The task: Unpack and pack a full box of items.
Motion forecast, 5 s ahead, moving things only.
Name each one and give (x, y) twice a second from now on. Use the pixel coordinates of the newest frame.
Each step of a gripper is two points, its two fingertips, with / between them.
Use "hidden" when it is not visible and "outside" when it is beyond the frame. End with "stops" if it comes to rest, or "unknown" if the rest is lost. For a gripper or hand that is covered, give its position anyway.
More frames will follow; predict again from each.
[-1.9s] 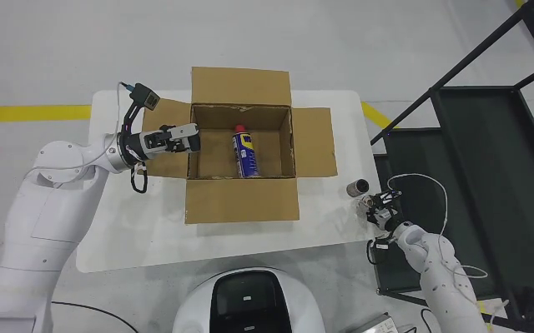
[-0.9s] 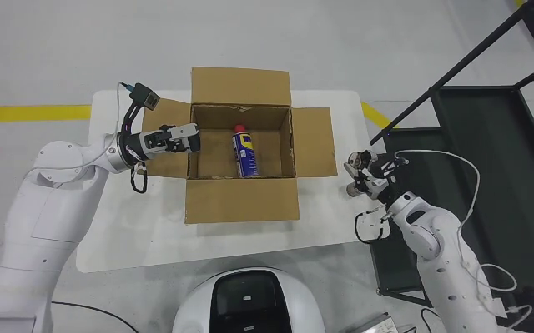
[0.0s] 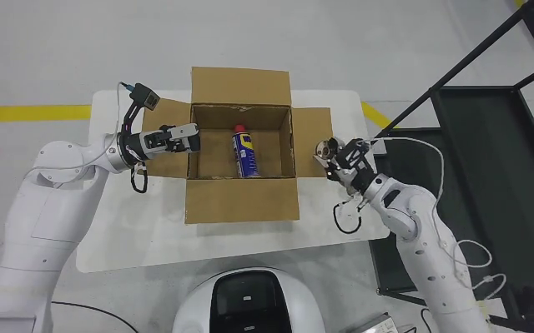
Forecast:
blue WD-40 spray can: (244, 153) (244, 153) (244, 153) (244, 153) (244, 153) (242, 153) (232, 154) (226, 155) (236, 154) stops
round metal flange: (325, 150) (279, 140) (268, 143) (258, 147) (257, 149) (257, 152) (256, 155) stops
robot's right gripper: (311, 157)/(322, 146) (261, 147)/(270, 135) (263, 151)/(271, 139) (251, 158)/(257, 146) (255, 156)/(261, 145) (247, 152)/(265, 122) (266, 154)/(293, 113) (298, 181)/(332, 148) (298, 181)/(332, 148) (338, 196)/(371, 172) (343, 200)/(376, 184)

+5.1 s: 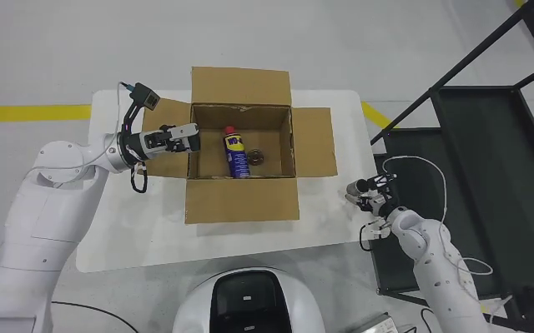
blue WD-40 spray can: (236, 154) (237, 154) (237, 154) (237, 154) (237, 154) (237, 154) (237, 154) (235, 154) (233, 154) (235, 154) (225, 155)
hollow metal cylinder: (358, 188) (358, 188) (356, 186) (334, 161) (307, 140) (281, 142) (266, 141) (246, 145) (244, 141) (247, 143) (249, 140)
robot's right gripper: (343, 197)/(377, 183) (340, 192)/(374, 180) (345, 185)/(357, 181) (344, 160)/(357, 153) (289, 150)/(300, 136) (269, 150)/(279, 137) (255, 138)/(265, 125) (236, 158)/(243, 145) (234, 148)/(241, 135) (243, 147)/(250, 134) (238, 155)/(256, 125)

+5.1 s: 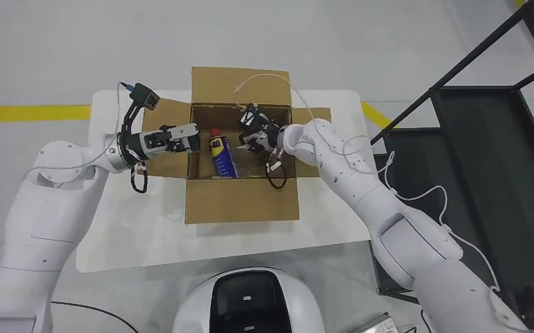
blue WD-40 spray can: (222, 155) (227, 154) (234, 153) stops
robot's left gripper: (203, 137)/(195, 128) (194, 137)/(188, 126) (156, 133)/(145, 118) (141, 136)/(134, 116) (134, 134)/(126, 113) (166, 128)/(151, 105) (213, 133)/(208, 111) (223, 136)/(226, 118) (210, 122)/(214, 104) (186, 101)/(185, 84) (184, 100)/(186, 86)
robot's right gripper: (237, 152)/(257, 119) (246, 152)/(266, 115) (281, 162)/(296, 133) (282, 159)/(297, 132) (322, 147)/(340, 139) (321, 151)/(329, 150) (305, 149)/(297, 142) (257, 172)/(266, 154) (268, 161)/(279, 141) (304, 186)/(307, 178) (304, 189)/(304, 183)

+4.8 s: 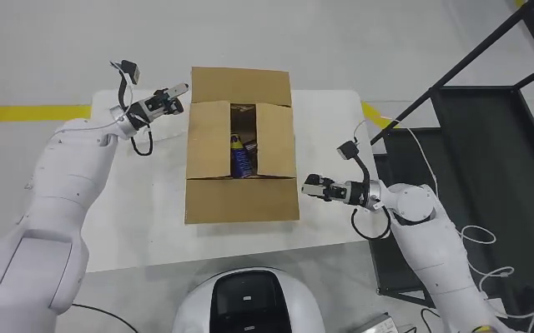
cardboard box: (241, 146) (241, 146) (241, 146) (241, 143) (241, 138) (241, 134) (246, 136) (252, 139) stops
clear tape strip: (155, 142) (155, 142) (155, 142) (155, 142) (155, 142) (155, 142) (159, 144) (165, 148) stops
robot's left gripper: (184, 100)/(186, 86) (177, 98)/(186, 85) (176, 92)/(192, 83) (182, 89)/(200, 79) (182, 90)/(198, 79) (186, 96)/(200, 82) (193, 95)/(205, 82) (203, 110)/(209, 100) (195, 100)/(202, 88) (199, 101)/(209, 88) (205, 86)/(212, 79)
robot's right gripper: (304, 189)/(304, 183) (303, 183)/(307, 184) (299, 192)/(304, 197) (294, 199)/(292, 210) (299, 161)/(281, 180) (273, 155)/(276, 159) (271, 161)/(278, 160) (280, 159)/(287, 157) (284, 159)/(291, 156) (284, 160)/(291, 157) (296, 158)/(296, 157)

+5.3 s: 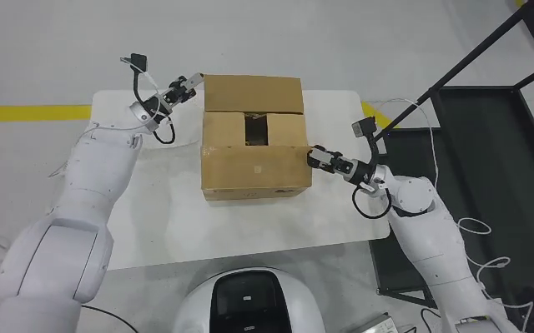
cardboard box: (255, 141) (255, 141) (255, 141) (252, 142) (250, 143) (251, 147) (254, 152) (257, 158) (259, 160) (258, 168) (258, 175)
robot's left gripper: (195, 81)/(202, 77) (188, 92)/(202, 88) (194, 96)/(207, 92) (190, 97)/(202, 93) (189, 95)/(199, 91) (188, 97)/(198, 91) (199, 106)/(208, 98) (208, 108)/(219, 99) (217, 102)/(226, 91) (223, 97)/(221, 87) (229, 125)/(226, 115)
robot's right gripper: (313, 152)/(307, 152) (317, 151)/(320, 152) (305, 159)/(309, 150) (299, 165)/(299, 158) (291, 169)/(291, 169) (288, 188)/(288, 188) (306, 187)/(303, 182) (348, 163)/(334, 157) (347, 171)/(332, 166) (329, 196)/(314, 191) (311, 188)/(303, 189)

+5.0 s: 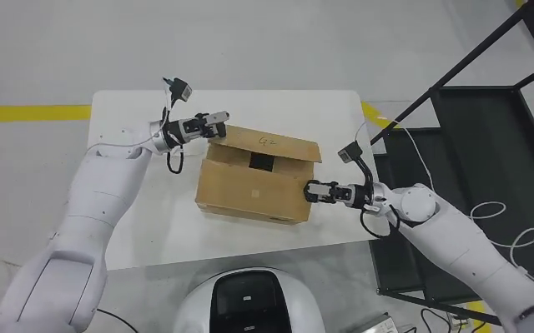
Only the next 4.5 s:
robot's left gripper: (229, 125)/(226, 115) (226, 142)/(227, 136) (223, 140)/(222, 135) (220, 135)/(218, 130) (202, 132)/(198, 116) (181, 159)/(178, 139) (181, 159)/(176, 136) (179, 176)/(171, 151) (178, 171)/(167, 145) (166, 151)/(166, 150)
robot's right gripper: (311, 188)/(303, 189) (300, 167)/(300, 175) (294, 157)/(298, 171) (289, 160)/(295, 173) stops

